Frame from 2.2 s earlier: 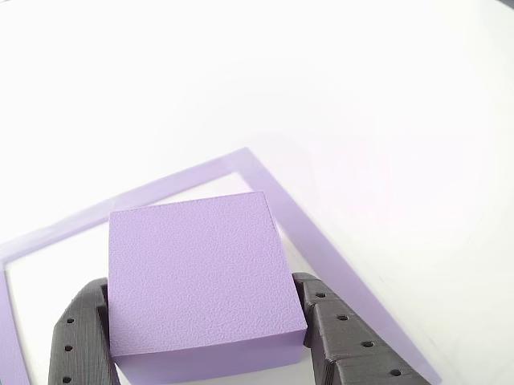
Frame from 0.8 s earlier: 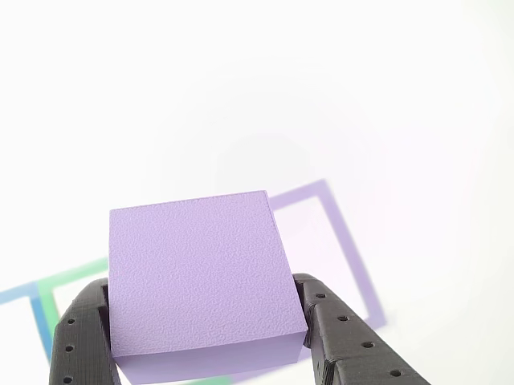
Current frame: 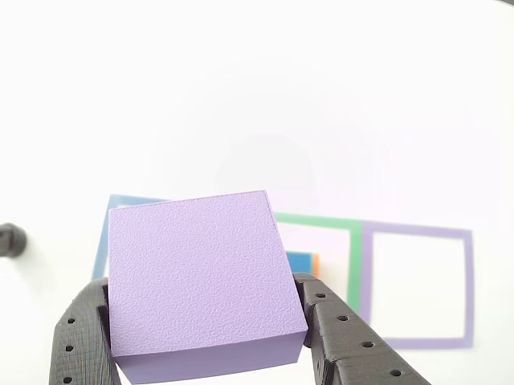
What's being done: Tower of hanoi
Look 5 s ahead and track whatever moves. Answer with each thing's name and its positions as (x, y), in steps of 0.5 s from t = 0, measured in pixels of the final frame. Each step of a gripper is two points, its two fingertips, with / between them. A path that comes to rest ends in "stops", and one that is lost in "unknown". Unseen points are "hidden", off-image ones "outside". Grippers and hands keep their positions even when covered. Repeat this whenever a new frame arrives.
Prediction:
large purple block: (204, 286) (204, 286) (204, 286) (204, 286) (204, 286) (204, 286) (204, 286) (208, 290) (228, 321) (249, 352) (238, 343)
small blue cube: (294, 269) (431, 283) (427, 310) (460, 274) (508, 277) hidden hidden hidden hidden hidden hidden
medium green block: hidden (420, 285) (413, 310) (437, 284) (490, 290) (510, 316) hidden hidden hidden hidden hidden
black robot gripper: (102, 282)/(299, 278) (102, 282)/(299, 278) (102, 282)/(299, 278) (102, 282)/(299, 278) (102, 282)/(299, 278) (102, 282)/(299, 278) (102, 282)/(299, 278) (104, 282)/(299, 278) (112, 282)/(298, 278) (120, 281)/(297, 278) (145, 281)/(297, 278)

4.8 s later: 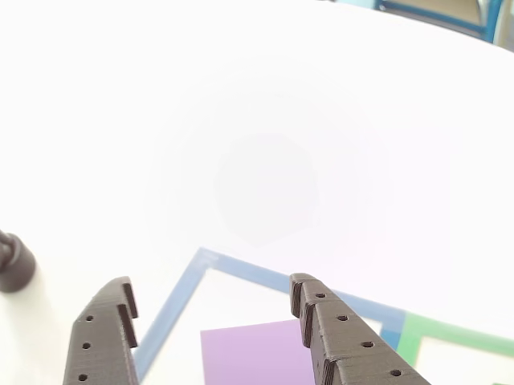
large purple block: (261, 371) (204, 301) (148, 232) (88, 241) (40, 291) (15, 324) (6, 333) (6, 341) (10, 333) (14, 330) (19, 326)
small blue cube: hidden hidden (272, 197) (243, 229) (208, 270) (196, 297) (203, 301) (213, 313) (233, 314) (244, 314) (252, 313)
medium green block: hidden hidden (270, 202) (243, 233) (211, 278) (201, 311) (208, 322) (217, 334) (232, 337) (244, 336) (258, 335)
black robot gripper: (124, 281)/(297, 278) (175, 281)/(297, 278) (226, 281)/(297, 278) (173, 282)/(297, 278) (95, 284)/(297, 278) (82, 285)/(297, 278) (77, 286)/(297, 278) (77, 286)/(297, 278) (100, 282)/(297, 278) (161, 280)/(297, 278) (203, 278)/(298, 278)

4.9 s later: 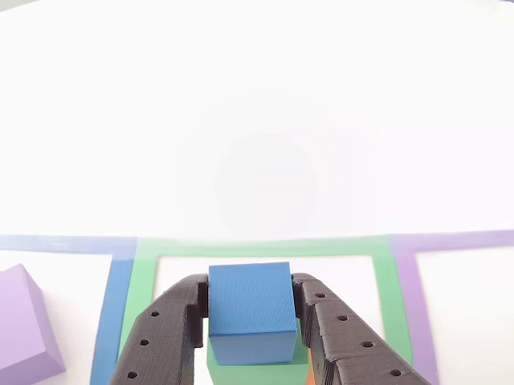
large purple block: (18, 327) (26, 322) (52, 359) (119, 321) (186, 283) (253, 245) (257, 287) (261, 328) (262, 350) (260, 355) (259, 357)
medium green block: (257, 336) (262, 332) (283, 375) (328, 349) (373, 324) (418, 298) (461, 334) (504, 370) hidden hidden hidden

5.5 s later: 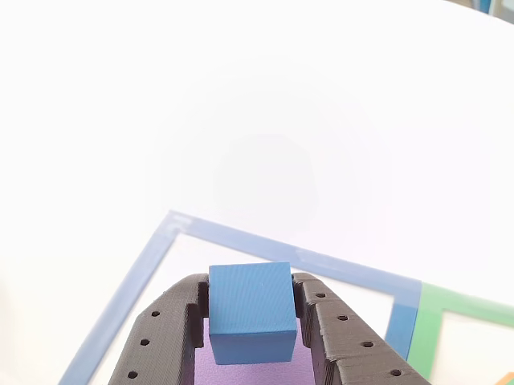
large purple block: (257, 359) hidden hidden hidden hidden (105, 229) (57, 278) (24, 310) (15, 316) (5, 322) (2, 320)
small blue cube: (252, 313) hidden hidden hidden hidden (97, 218) (46, 267) (15, 296) hidden hidden hidden
medium green block: (512, 383) hidden hidden hidden hidden (246, 226) (206, 268) (182, 295) (183, 302) (184, 309) (195, 308)
black robot gripper: (203, 278)/(298, 278) (200, 278)/(298, 278) (196, 278)/(297, 278) (199, 279)/(297, 278) (228, 280)/(297, 278) (231, 281)/(297, 278) (130, 285)/(297, 278) (65, 288)/(297, 278) (54, 291)/(297, 278) (43, 293)/(297, 278) (42, 293)/(297, 278)

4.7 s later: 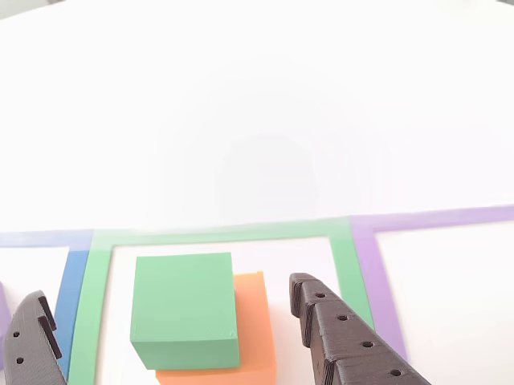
large purple block: (2, 325) (3, 316) (6, 309) (10, 305) (10, 306) (32, 367) (46, 295) (13, 294) (2, 377) hidden hidden
small blue cube: hidden hidden hidden hidden hidden (12, 364) (33, 288) (5, 286) hidden hidden hidden
medium green block: (185, 311) (201, 305) (217, 302) (233, 302) stops
black robot gripper: (39, 294)/(297, 278) (44, 293)/(297, 278) (72, 288)/(297, 278) (137, 278)/(297, 278) (170, 278)/(299, 278) stops

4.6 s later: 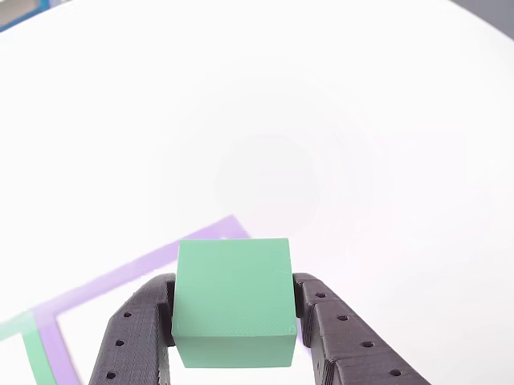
large purple block: hidden hidden hidden hidden hidden hidden hidden (118, 183) (213, 143) (182, 219) (133, 305)
small blue cube: hidden hidden hidden hidden hidden hidden hidden (112, 172) (214, 129) (179, 201) (125, 278)
medium green block: (234, 303) (234, 303) (232, 304) (228, 306) (236, 326) (270, 344) (343, 284) (447, 206) (508, 245) (512, 285) hidden
black robot gripper: (170, 278)/(299, 278) (170, 278)/(299, 278) (163, 278)/(298, 278) (152, 278)/(298, 278) (122, 281)/(297, 278) (137, 282)/(297, 278) (222, 279)/(297, 278) (250, 281)/(297, 278) (243, 281)/(297, 278) (101, 284)/(297, 278) (39, 294)/(297, 278)

